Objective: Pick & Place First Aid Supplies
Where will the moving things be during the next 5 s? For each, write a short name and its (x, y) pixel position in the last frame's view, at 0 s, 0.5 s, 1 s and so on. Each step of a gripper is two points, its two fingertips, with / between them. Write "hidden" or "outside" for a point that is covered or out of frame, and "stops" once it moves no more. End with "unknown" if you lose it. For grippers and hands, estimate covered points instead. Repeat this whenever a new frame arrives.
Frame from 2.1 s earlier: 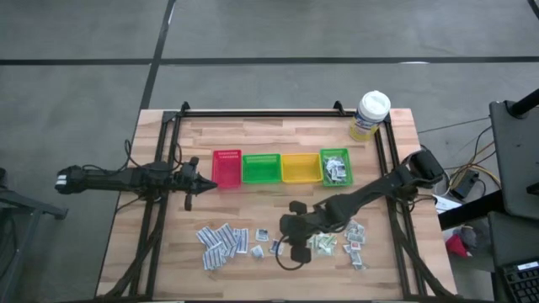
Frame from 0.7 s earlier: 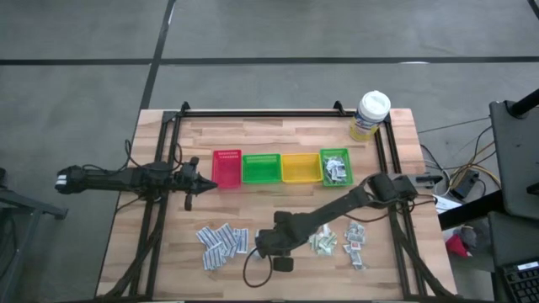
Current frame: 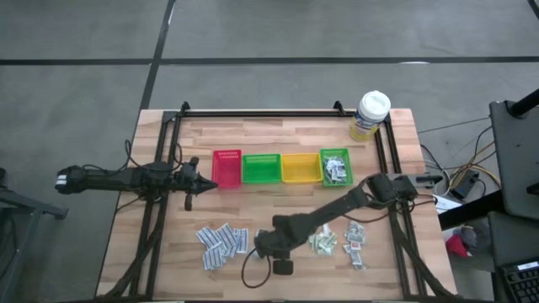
robot's right gripper: (277, 253)/(277, 248) (277, 256)/(277, 250) (277, 254)/(277, 251) (277, 251)/(277, 251) (280, 249)/(280, 249) (285, 239)/(285, 239) (295, 224)/(295, 224) (300, 220)/(300, 220) (303, 219)/(303, 219) (318, 212)/(318, 212) (338, 194)/(338, 194)

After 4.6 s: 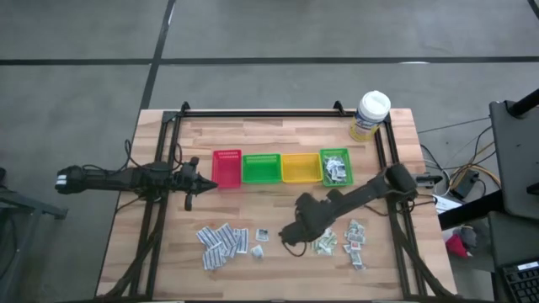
robot's right gripper: (323, 209)/(323, 209) (340, 190)/(340, 190) (336, 176)/(336, 176) (335, 168)/(335, 168) (335, 171)/(335, 171) (335, 172)/(335, 172) (330, 170)/(330, 170) (330, 171)/(334, 169) (319, 182)/(322, 179) (287, 216)/(288, 213) (277, 234)/(276, 228)

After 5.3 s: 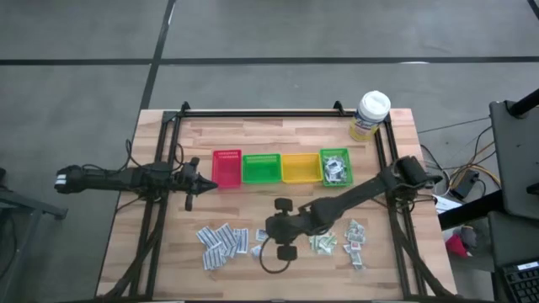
robot's right gripper: (270, 236)/(270, 229) (267, 231)/(267, 224) (266, 232)/(266, 225) (265, 232)/(265, 225) (268, 232)/(268, 225) (272, 228)/(272, 226) (272, 227)/(272, 226) (276, 221)/(276, 221) (298, 199)/(298, 199) (321, 189)/(321, 189) (332, 179)/(332, 179)

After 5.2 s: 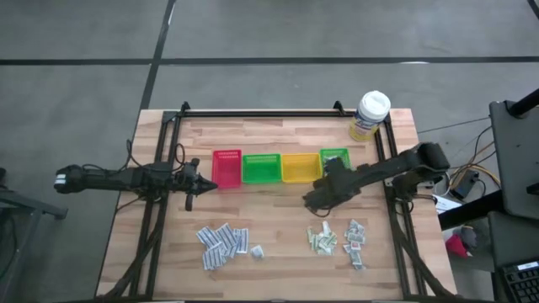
robot's left gripper: (217, 187)/(217, 187) (217, 187)/(217, 187) (217, 187)/(217, 187) (217, 187)/(217, 187) (217, 187)/(217, 187) (217, 187)/(217, 187) (217, 187)/(217, 187) (217, 187)/(217, 187) (217, 187)/(217, 187) (216, 189)/(216, 189) (228, 197)/(228, 197)
robot's right gripper: (343, 175)/(343, 175) (347, 166)/(347, 166) (336, 165)/(336, 165) (336, 166)/(337, 165) (334, 167)/(339, 163) (316, 183)/(320, 179) (289, 224)/(290, 218) (288, 236)/(287, 231) (295, 233)/(294, 229) (316, 220)/(315, 216) (330, 211)/(328, 207)

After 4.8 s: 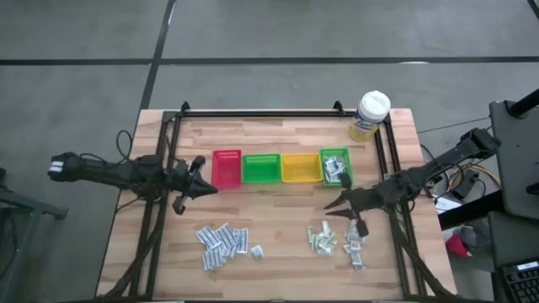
robot's left gripper: (220, 192)/(220, 192) (241, 208)/(241, 208) (252, 228)/(252, 228) (248, 243)/(248, 243) (254, 244)/(254, 244) (260, 251)/(260, 251) (258, 251)/(258, 251) (256, 254)/(256, 254) (261, 258)/(261, 258) (264, 256)/(262, 262) (262, 255)/(264, 264)
robot's right gripper: (325, 214)/(324, 210) (334, 209)/(332, 205) stops

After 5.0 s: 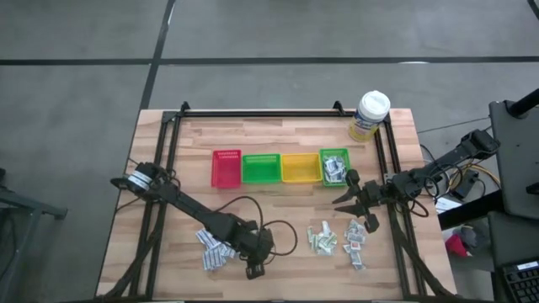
small blue-white packet: hidden hidden hidden hidden hidden hidden hidden hidden (291, 218) (298, 210) (307, 200)
robot's left gripper: (262, 255)/(264, 264) (262, 256)/(262, 265) (262, 258)/(263, 267) (262, 259)/(263, 267) (263, 256)/(264, 261) (264, 257)/(264, 258) (274, 262)/(274, 262) (285, 252)/(285, 252) (291, 226)/(291, 226) (296, 212)/(296, 212) (305, 205)/(305, 205)
robot's right gripper: (334, 209)/(332, 204) (334, 209)/(333, 205) (334, 210)/(332, 204) (334, 210)/(333, 205) (335, 210)/(332, 204) (334, 210)/(333, 205) (335, 210)/(332, 204) (334, 210)/(332, 205) (339, 200)/(337, 195) (342, 193)/(341, 189) (339, 193)/(339, 189)

